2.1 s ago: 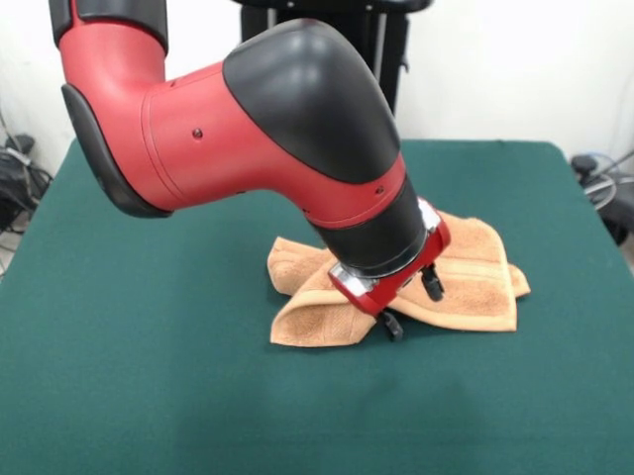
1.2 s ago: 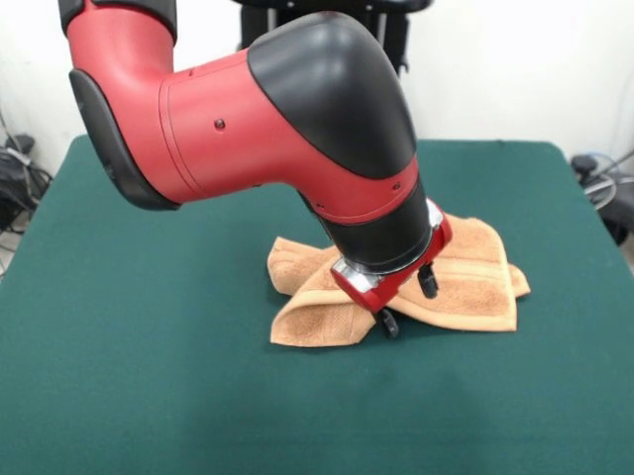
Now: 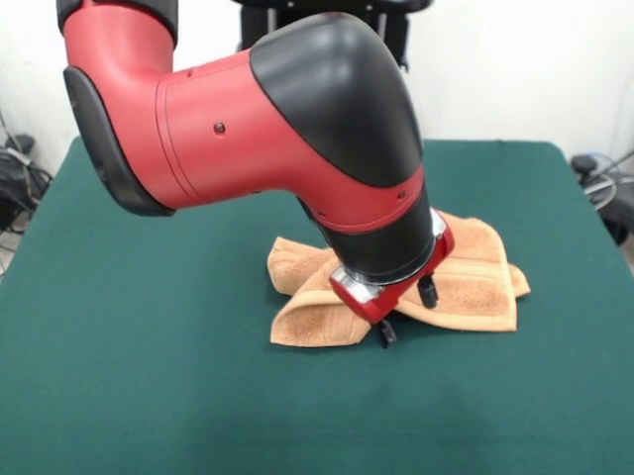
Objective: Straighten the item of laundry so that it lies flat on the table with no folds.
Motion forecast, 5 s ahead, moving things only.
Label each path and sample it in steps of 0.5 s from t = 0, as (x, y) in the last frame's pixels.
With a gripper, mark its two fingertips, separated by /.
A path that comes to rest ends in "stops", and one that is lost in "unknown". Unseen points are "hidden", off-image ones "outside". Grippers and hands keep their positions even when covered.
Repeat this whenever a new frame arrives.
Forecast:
gripper: (430, 307)/(401, 338) (426, 316)/(397, 346) (426, 318)/(398, 348) (427, 316)/(400, 345) (425, 313)/(398, 342) (422, 317)/(394, 346) (421, 317)/(394, 346) (417, 318)/(390, 346) (390, 317)/(364, 344) stops

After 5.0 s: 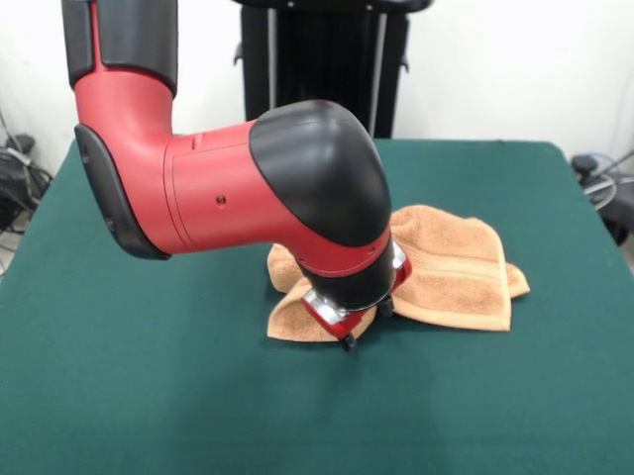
gripper: (386, 315)/(360, 342) (386, 317)/(360, 343) (388, 322)/(362, 348) (391, 318)/(366, 344) (391, 318)/(366, 344) (391, 318)/(366, 344) (391, 316)/(366, 343) (394, 310)/(369, 336) (395, 303)/(371, 329) stops

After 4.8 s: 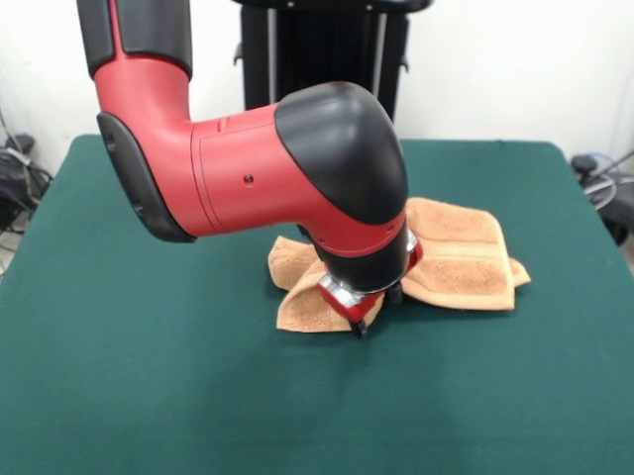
gripper: (396, 302)/(372, 329) (396, 302)/(372, 328) (396, 302)/(372, 328) (396, 302)/(372, 328) (396, 302)/(372, 328) (395, 302)/(371, 328) (392, 300)/(367, 327) (386, 314)/(360, 341) (389, 323)/(363, 349) stops

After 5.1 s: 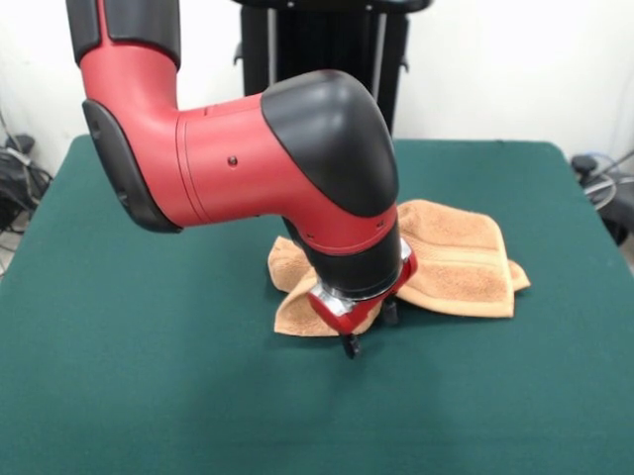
gripper: (392, 322)/(366, 349) (393, 315)/(367, 342) (396, 303)/(370, 329) (396, 302)/(370, 329) (397, 302)/(371, 329) (403, 290)/(378, 317) (408, 282)/(384, 309) (409, 284)/(385, 311) (410, 285)/(387, 312) stops

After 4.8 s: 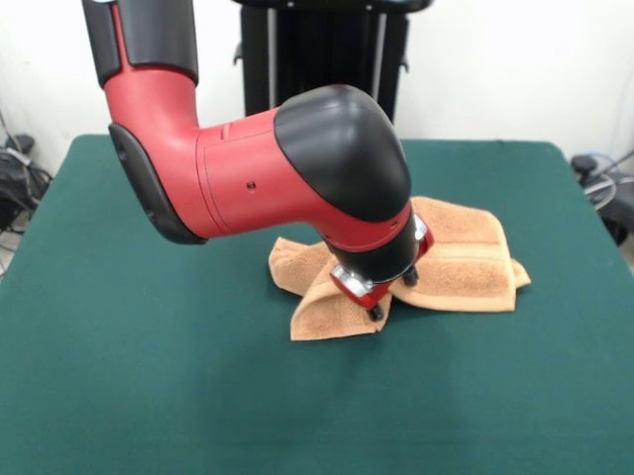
gripper: (411, 285)/(388, 312) (400, 298)/(400, 298) (401, 298)/(401, 298) (401, 298)/(401, 298) (402, 298)/(402, 298) (402, 298)/(402, 298) (402, 291)/(402, 291) (397, 290)/(397, 290) (394, 288)/(394, 288) (394, 289)/(394, 289) (395, 295)/(395, 295)

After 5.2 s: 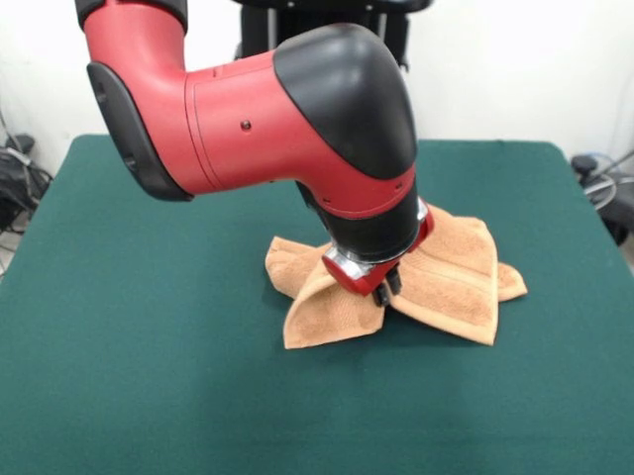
orange towel: (393, 275) (391, 275) (391, 276) (391, 281) (390, 285) (391, 295) (393, 301) (395, 306) (397, 317) (398, 323) (399, 325)
gripper: (394, 295)/(394, 295) (392, 295)/(392, 295) (393, 296)/(393, 296) (393, 303)/(393, 303) (392, 308)/(392, 308) (394, 320)/(394, 320) (399, 336)/(399, 336) (404, 339)/(404, 339) (407, 361)/(407, 361) (408, 367)/(408, 367) (409, 371)/(409, 371)

